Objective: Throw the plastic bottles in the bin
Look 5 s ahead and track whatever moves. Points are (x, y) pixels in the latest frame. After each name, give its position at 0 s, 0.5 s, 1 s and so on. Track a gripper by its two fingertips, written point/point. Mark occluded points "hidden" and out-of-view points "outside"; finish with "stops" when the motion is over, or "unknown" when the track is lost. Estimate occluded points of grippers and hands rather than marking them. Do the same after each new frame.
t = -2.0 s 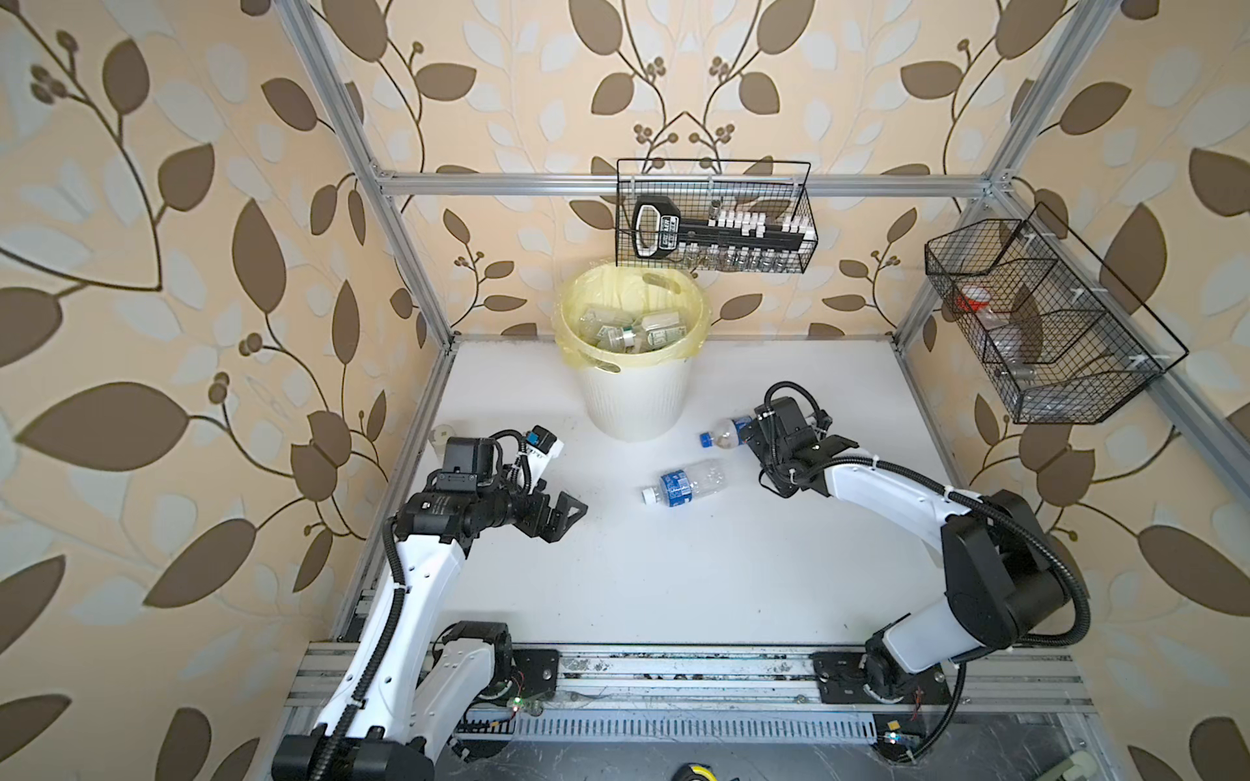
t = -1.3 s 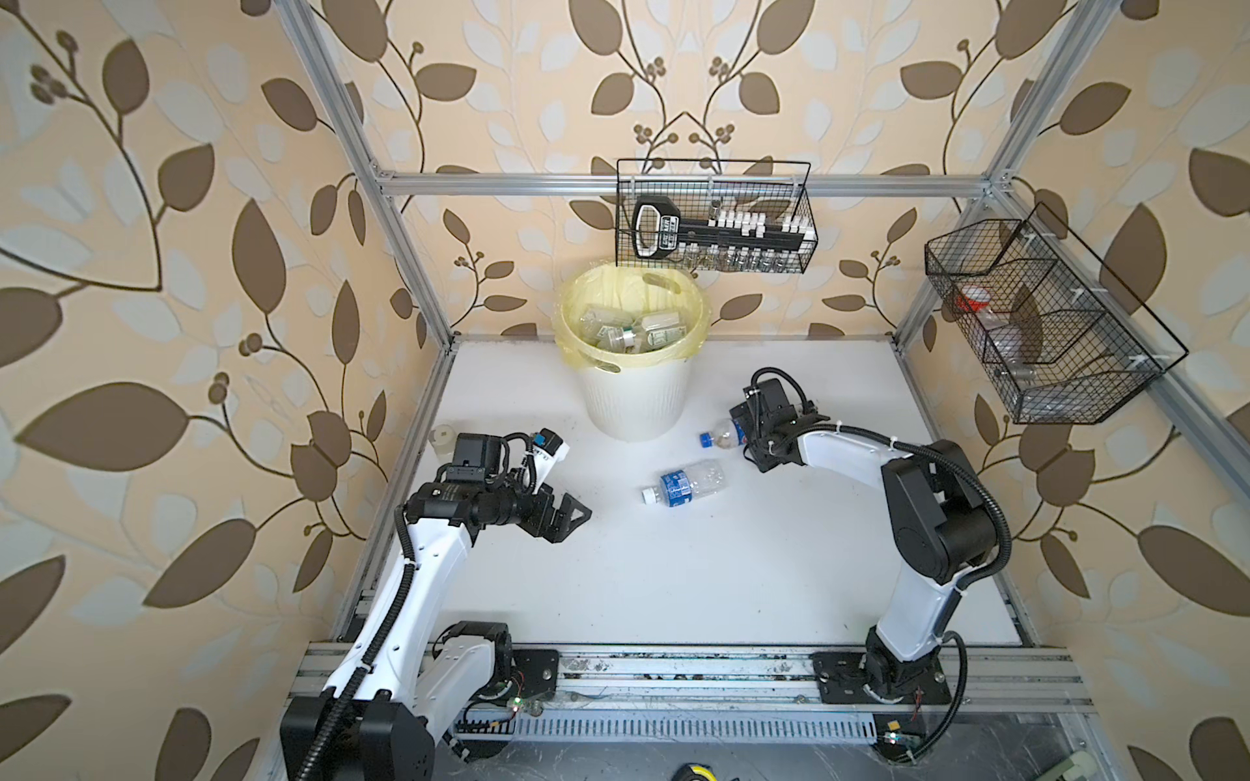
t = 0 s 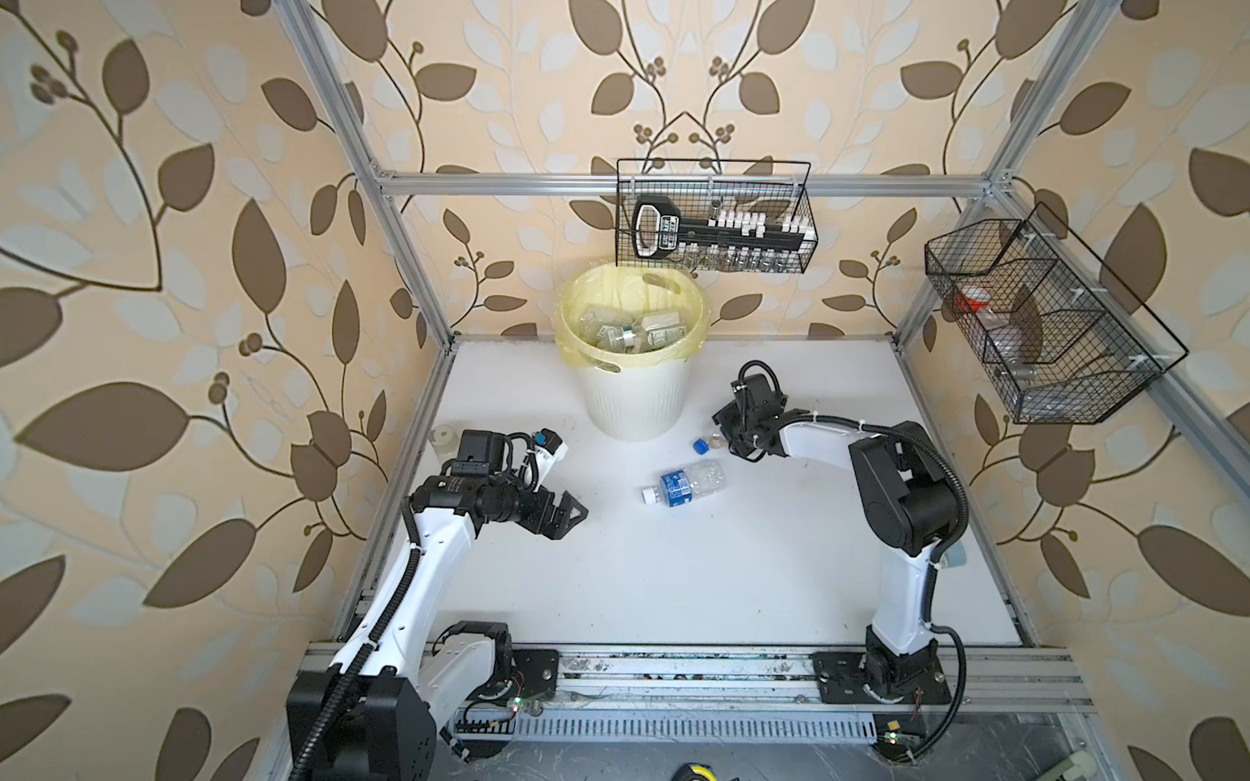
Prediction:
clear bottle with blue cap: (736, 432) (754, 443) (779, 432) (789, 465) (775, 482) (773, 436) (764, 404) (716, 342) (619, 325) (599, 332) (600, 334)
right gripper: (730, 445)/(713, 416) (752, 459)/(734, 430) (787, 447)/(766, 420) (795, 480)/(775, 455) (779, 500)/(760, 473) (778, 459)/(757, 429) (768, 428)/(746, 397) (719, 364)/(699, 333) (670, 330)/(658, 300) (698, 348)/(686, 312) (734, 395)/(720, 358)

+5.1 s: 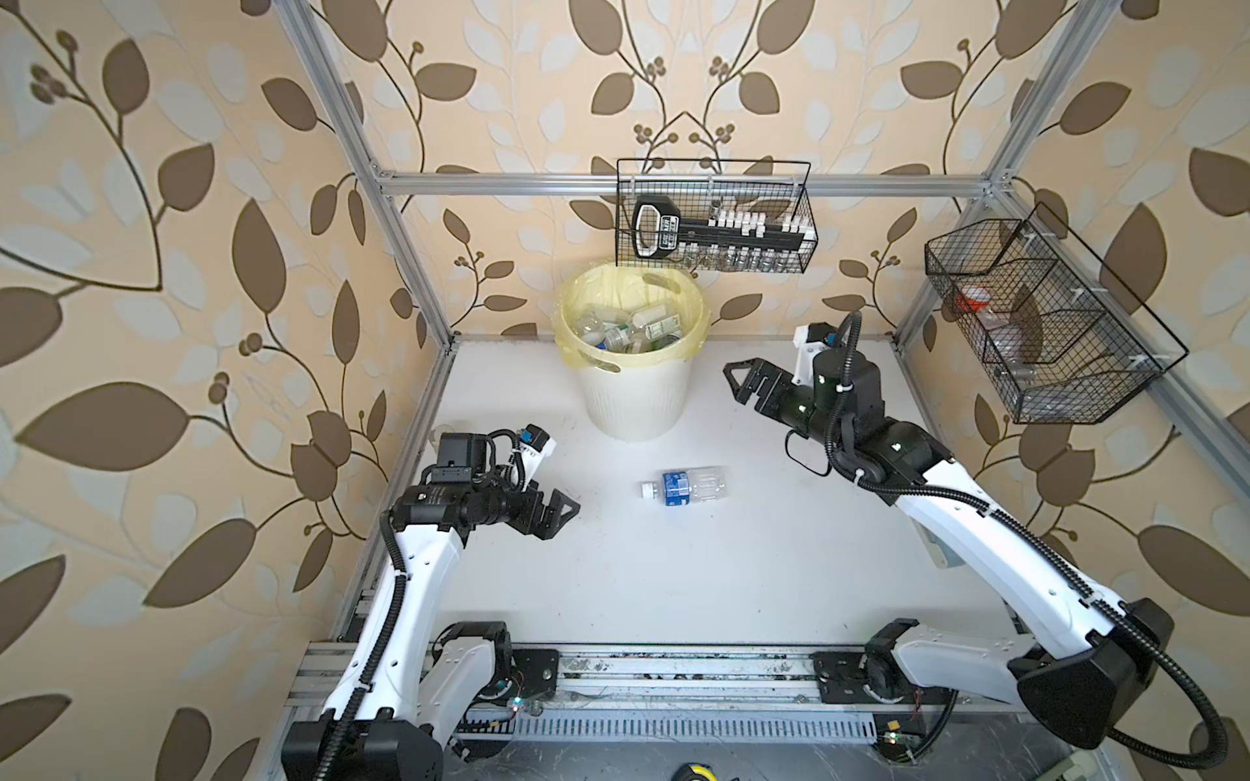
clear bottle with white cap: (685, 486) (685, 486) (685, 486) (685, 486) (685, 486) (685, 486) (687, 494) (689, 509) (689, 502) (687, 488) (670, 457)
left gripper: (547, 539)/(580, 506) (548, 530)/(582, 504) (557, 521)/(591, 499) (579, 521)/(614, 504) (606, 528)/(639, 514) (633, 528)/(665, 517) (655, 526)/(686, 518) (667, 530)/(699, 523) (663, 524)/(695, 518) (662, 512)/(693, 505) (647, 488)/(676, 476)
right gripper: (738, 402)/(725, 365) (764, 436)/(749, 401) (777, 468)/(759, 433) (792, 498)/(772, 460) (801, 510)/(783, 471) (804, 512)/(788, 473) (806, 518)/(791, 480) (805, 523)/(791, 488) stops

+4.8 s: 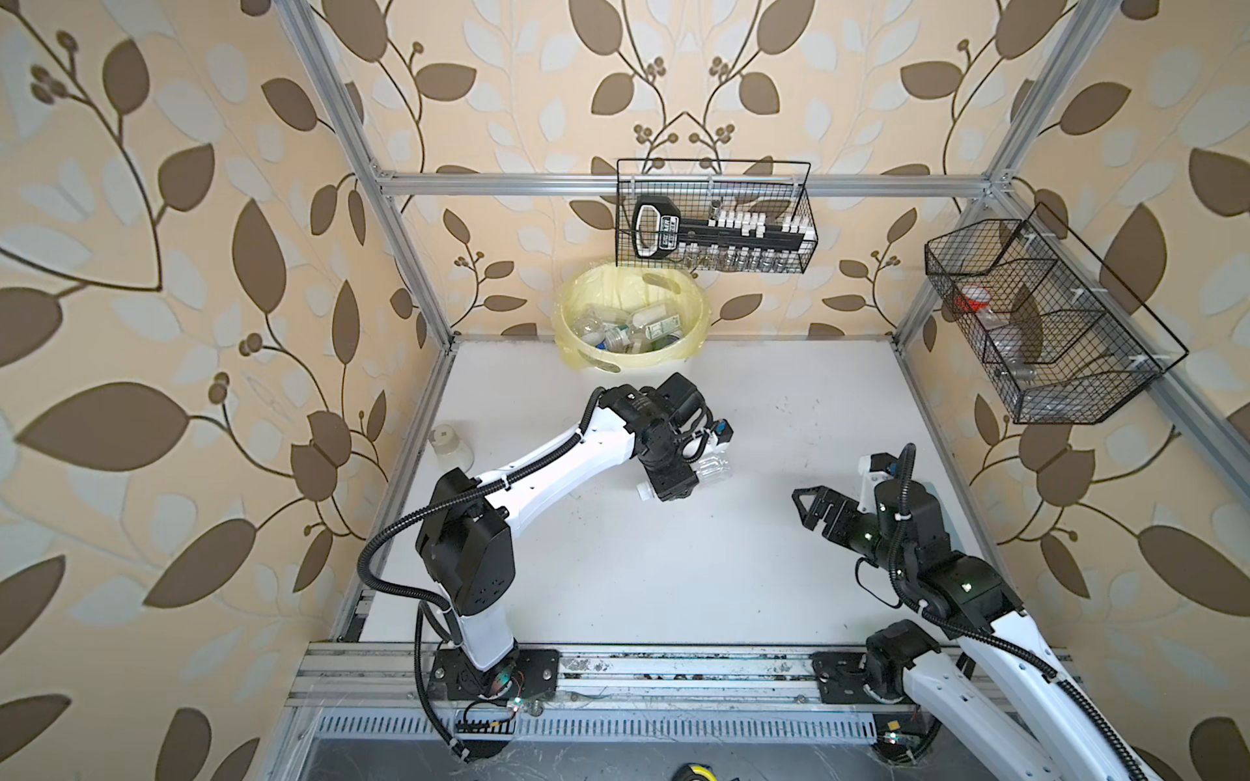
clear bottle with white cap: (685, 473) (638, 425) (595, 409) (564, 426) (599, 308) (646, 338) (626, 339) (615, 340) stops
left gripper: (662, 502)/(691, 492) (617, 462)/(645, 443) (577, 452)/(605, 427) (553, 476)/(580, 447) (598, 353)/(619, 319) (613, 351)/(631, 312) (595, 395)/(613, 354) (586, 442)/(603, 401) (581, 482)/(597, 442) (568, 489)/(577, 449) (560, 489)/(565, 450)
right gripper: (809, 529)/(793, 490) (807, 527)/(793, 489) (805, 523)/(791, 486) (799, 517)/(785, 480) (796, 516)/(782, 480) (797, 517)/(783, 480) (790, 513)/(776, 480) (792, 500)/(785, 466) (801, 485)/(806, 448) (812, 480)/(826, 443) (825, 483)/(845, 446)

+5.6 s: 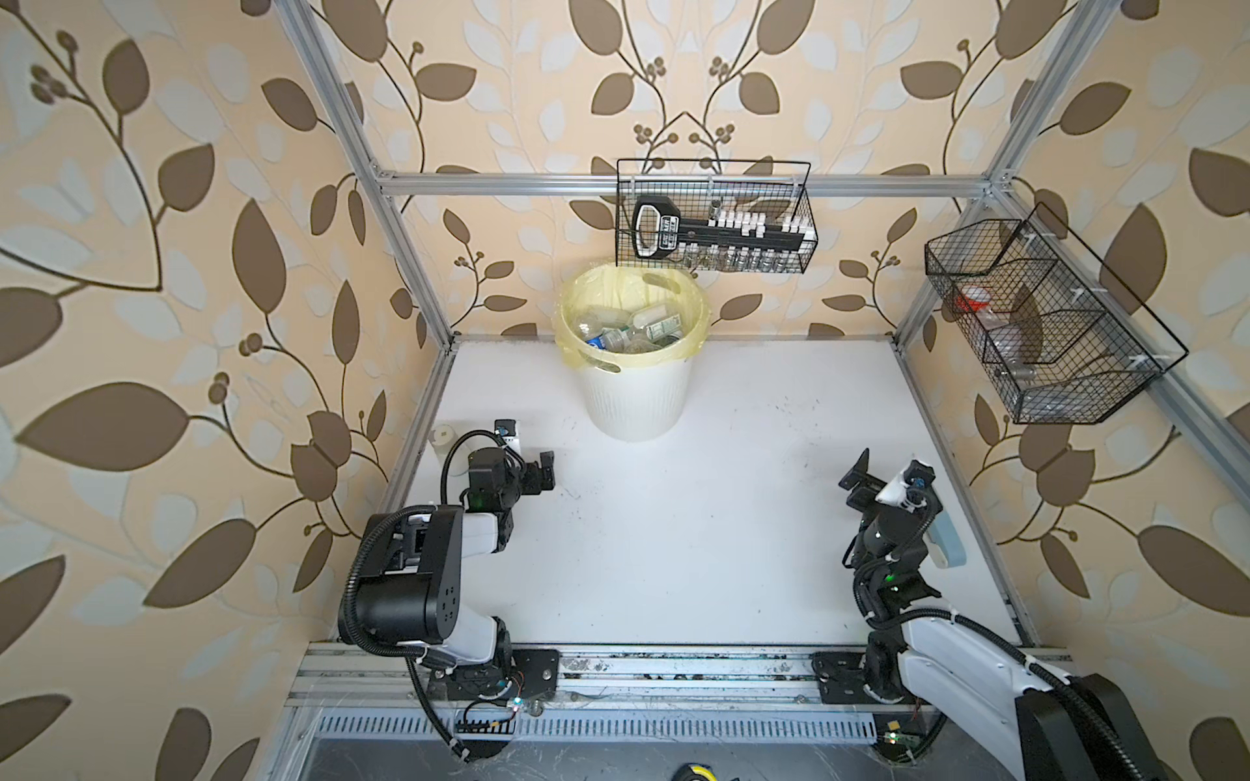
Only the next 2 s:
right gripper: (840, 486)/(867, 449) (829, 490)/(851, 450) (818, 489)/(834, 448) (813, 486)/(824, 444) (810, 488)/(820, 445)

